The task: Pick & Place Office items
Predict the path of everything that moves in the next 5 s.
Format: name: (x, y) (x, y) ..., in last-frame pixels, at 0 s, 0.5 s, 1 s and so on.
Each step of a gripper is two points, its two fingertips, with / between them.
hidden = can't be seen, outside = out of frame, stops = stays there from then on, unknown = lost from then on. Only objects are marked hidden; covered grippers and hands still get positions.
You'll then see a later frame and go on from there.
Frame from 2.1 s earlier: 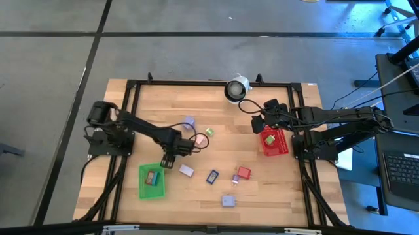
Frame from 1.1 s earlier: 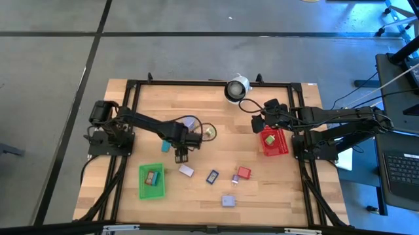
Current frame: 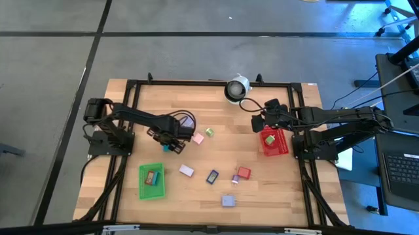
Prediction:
teal correction tape: (166, 146) (167, 147) (167, 147) (167, 147) hidden hidden hidden hidden hidden (213, 134) (202, 163)
robot's left gripper: (162, 142)/(169, 146) (163, 137)/(171, 140) (162, 140)/(170, 142) (157, 139)/(165, 141) (161, 144)/(171, 145) (162, 145)/(171, 146) (167, 145)/(173, 146) (213, 130)/(217, 134) (221, 112)/(224, 118) (216, 125)/(220, 127) (193, 173)/(198, 174)
robot's right gripper: (252, 116)/(261, 113) (251, 123)/(258, 117) stops

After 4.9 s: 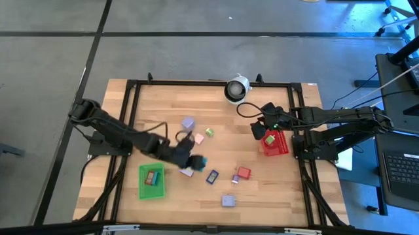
teal correction tape: (202, 163) hidden hidden hidden hidden (150, 182) stops
robot's left gripper: (200, 165)/(205, 166) (159, 182)/(166, 181) (146, 176)/(153, 176) (145, 177)/(152, 177) (146, 174)/(156, 176) (157, 157)/(165, 160) (163, 130)/(170, 134) (163, 122)/(169, 128) (162, 116)/(169, 122) (162, 115)/(169, 121) (162, 113)/(168, 119)
robot's right gripper: (251, 125)/(258, 120) (249, 120)/(257, 115) (250, 116)/(257, 111) (249, 115)/(257, 111) (245, 116)/(252, 112) (228, 122)/(234, 117) (213, 135)/(218, 129) (209, 134)/(215, 124) (206, 136)/(213, 127) (202, 136)/(207, 129) (201, 133)/(204, 130)

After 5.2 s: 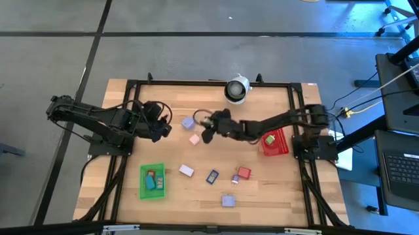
small green sharpener: (208, 121) (222, 105) (242, 114) hidden hidden hidden hidden hidden hidden hidden (268, 149)
pink block: (194, 139) (194, 139) (194, 139) (194, 139) (194, 139) (194, 139) hidden hidden hidden (212, 133) (217, 109)
robot's left gripper: (161, 109)/(168, 114) (158, 99)/(166, 105) (167, 98)/(175, 102) (173, 96)/(181, 98) (186, 100)/(194, 102) (198, 111)/(204, 115) (198, 126)/(204, 134) (193, 136)/(198, 145) (191, 139)/(196, 146) (206, 137)/(210, 143) (216, 103)/(222, 110)
robot's right gripper: (200, 121)/(204, 118) (213, 100)/(217, 96) (230, 113)/(234, 109) (268, 135)/(273, 132) (270, 145)/(275, 143) (268, 146)/(273, 144) (265, 147)/(274, 143) (263, 146)/(273, 140) (261, 143)/(270, 137) (261, 142)/(270, 136) (255, 130)/(264, 123)

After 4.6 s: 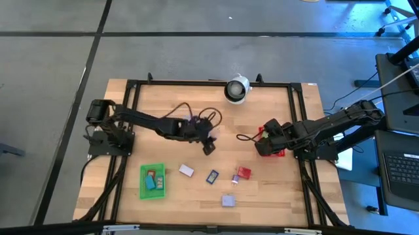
pink block: (212, 133) (219, 103) (220, 105) (222, 111) (223, 113) (226, 112) hidden hidden hidden hidden hidden
robot's left gripper: (212, 132)/(216, 138) (217, 100)/(222, 108) (218, 102)/(223, 110) (220, 107)/(226, 116) (219, 109)/(224, 118) (219, 109)/(225, 119) (215, 115)/(222, 125) (213, 116)/(220, 125) (211, 116)/(218, 124) (200, 116)/(208, 123) (186, 118)/(195, 123)
robot's right gripper: (261, 141)/(270, 135) (253, 126)/(262, 119) (241, 112)/(250, 106) (223, 118)/(231, 110) (216, 117)/(222, 112) (218, 116)/(220, 114) (233, 104)/(236, 102) (264, 133)/(268, 130) (277, 150)/(281, 147) (271, 146)/(275, 144) (269, 142)/(276, 140)

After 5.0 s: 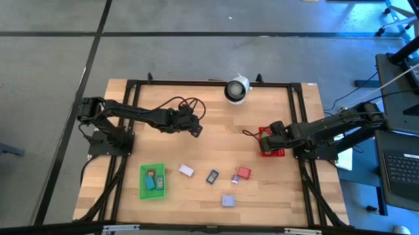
purple charger block: hidden hidden hidden hidden hidden (198, 110) (206, 104) (204, 101) (205, 105) (212, 113) (219, 120)
robot's left gripper: (186, 118)/(195, 123) (184, 118)/(194, 123) (185, 116)/(194, 122) (186, 121)/(195, 127) (189, 123)/(195, 127) (197, 108)/(203, 113) (208, 99)/(214, 105) (209, 98)/(214, 107) (206, 101)/(213, 109) (216, 112)/(222, 120) (219, 115)/(224, 123)
robot's right gripper: (269, 142)/(276, 140) (267, 145)/(278, 142) (266, 145)/(277, 142) (266, 145)/(277, 142) (266, 145)/(276, 142) (265, 147)/(276, 143) (253, 134)/(263, 130) (247, 129)/(257, 125) (231, 119)/(239, 115) (219, 123)/(226, 119) (215, 120)/(221, 117)

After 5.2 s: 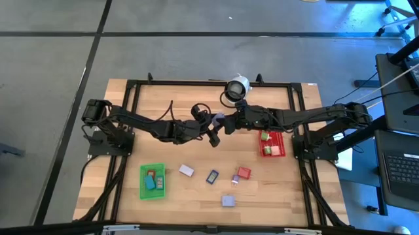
purple charger block: (219, 120) (219, 123) (242, 129) hidden hidden hidden hidden hidden hidden hidden hidden
purple charger block: hidden hidden hidden hidden hidden hidden hidden (191, 126) (191, 126) (196, 122) (210, 111)
robot's left gripper: (219, 115)/(224, 123) (219, 118)/(225, 127) (209, 130)/(216, 138) (198, 133)/(205, 140) (198, 129)/(205, 136) (191, 129)/(198, 137) (184, 121)/(193, 128) (189, 119)/(198, 127) (188, 123)/(196, 131) (192, 121)/(199, 127) (217, 105)/(222, 114)
robot's right gripper: (216, 120)/(220, 118) (218, 122)/(221, 121) (240, 130)/(243, 128) (271, 135)/(275, 134) (273, 138)/(278, 138) (271, 136)/(279, 135) (269, 137)/(280, 135) (269, 137)/(280, 135) (268, 137)/(279, 134) (267, 137)/(278, 134) (260, 135)/(270, 131)

